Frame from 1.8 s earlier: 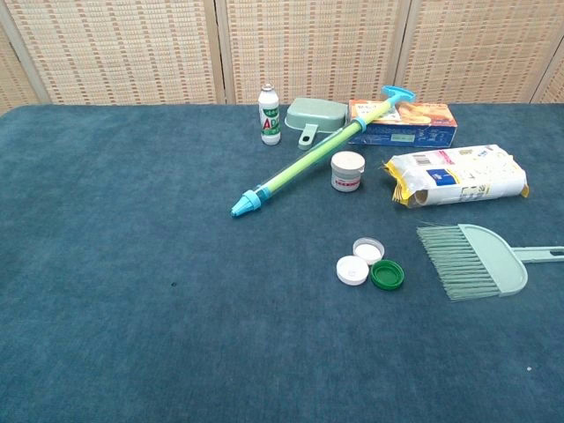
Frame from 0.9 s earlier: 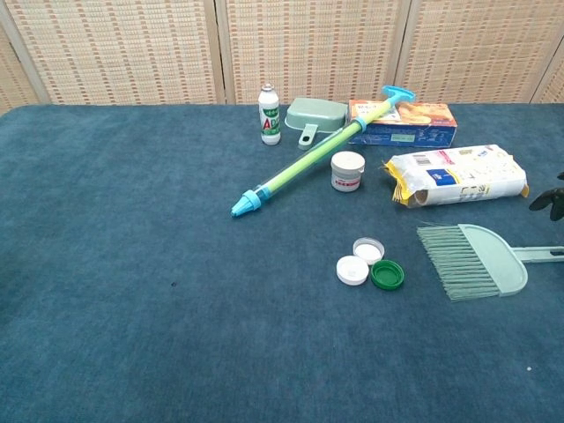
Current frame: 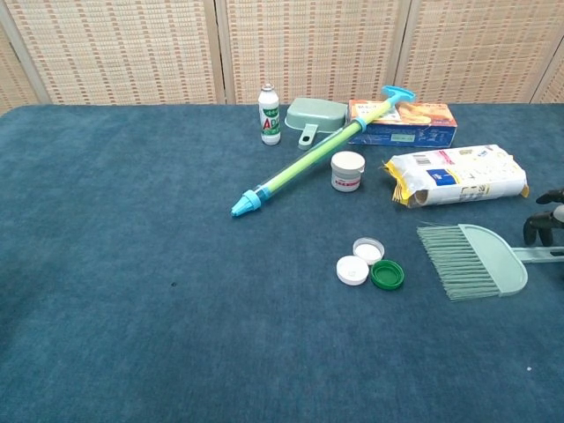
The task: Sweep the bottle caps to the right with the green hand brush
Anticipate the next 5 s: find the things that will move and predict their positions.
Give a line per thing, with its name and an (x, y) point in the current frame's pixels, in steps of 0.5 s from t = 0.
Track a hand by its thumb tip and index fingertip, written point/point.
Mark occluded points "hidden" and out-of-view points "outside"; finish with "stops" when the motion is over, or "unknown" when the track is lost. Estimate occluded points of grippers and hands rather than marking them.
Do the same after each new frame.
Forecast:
green hand brush: (485, 261) (486, 261) (489, 263) (493, 271) (490, 261) (487, 208) (442, 173) (382, 197) (368, 226) (377, 236) (385, 243)
five-fingered robot hand: (562, 278)/(546, 245) (556, 274)/(545, 248) (551, 274)/(542, 256) (551, 275)/(543, 261) (549, 268)/(541, 253) (555, 197)/(540, 181) (512, 133)/(490, 122) (445, 142)/(419, 136) (418, 178)/(394, 170) (418, 197)/(396, 185) (425, 204)/(403, 193)

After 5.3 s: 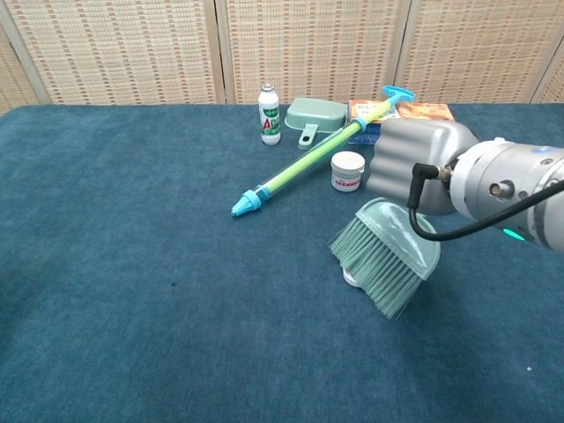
green hand brush: (392, 249) (434, 248) (502, 247) (562, 238) (562, 176) (434, 212) (389, 227) (415, 233) (473, 229) (546, 219) (562, 195)
white bottle cap: (358, 273) (389, 272) (389, 263) (389, 263) (389, 263) (389, 263) hidden hidden (438, 255) (512, 246) (547, 244)
translucent bottle cap: hidden hidden (437, 234) (505, 223) (479, 225) (479, 225) (479, 225) (479, 225) hidden (521, 211) (522, 210)
five-fingered robot hand: (432, 210)/(410, 199) (475, 211)/(453, 200) (549, 213)/(527, 201) outside outside (501, 170)/(476, 163) (435, 189)/(412, 178) (459, 198)/(437, 187) (517, 196)/(496, 184) outside outside

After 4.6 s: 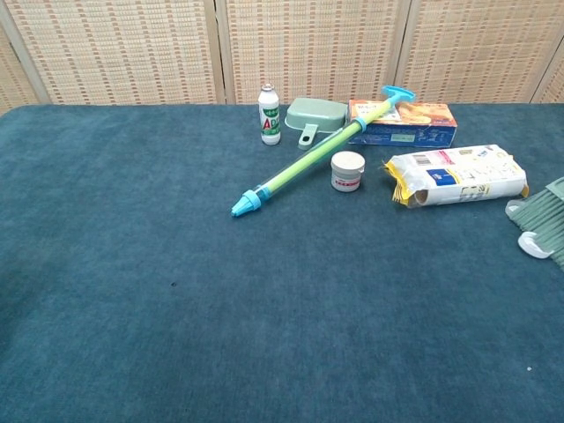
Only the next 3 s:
green hand brush: (562, 216) (562, 187) (533, 181) (453, 234) (450, 268) (448, 274) (448, 274)
white bottle cap: (535, 245) (552, 244) (562, 243) (562, 243) hidden (562, 243) (562, 243)
five-fingered robot hand: outside outside outside (512, 249)/(499, 228) (517, 276)/(500, 250) (537, 269)/(511, 229) outside

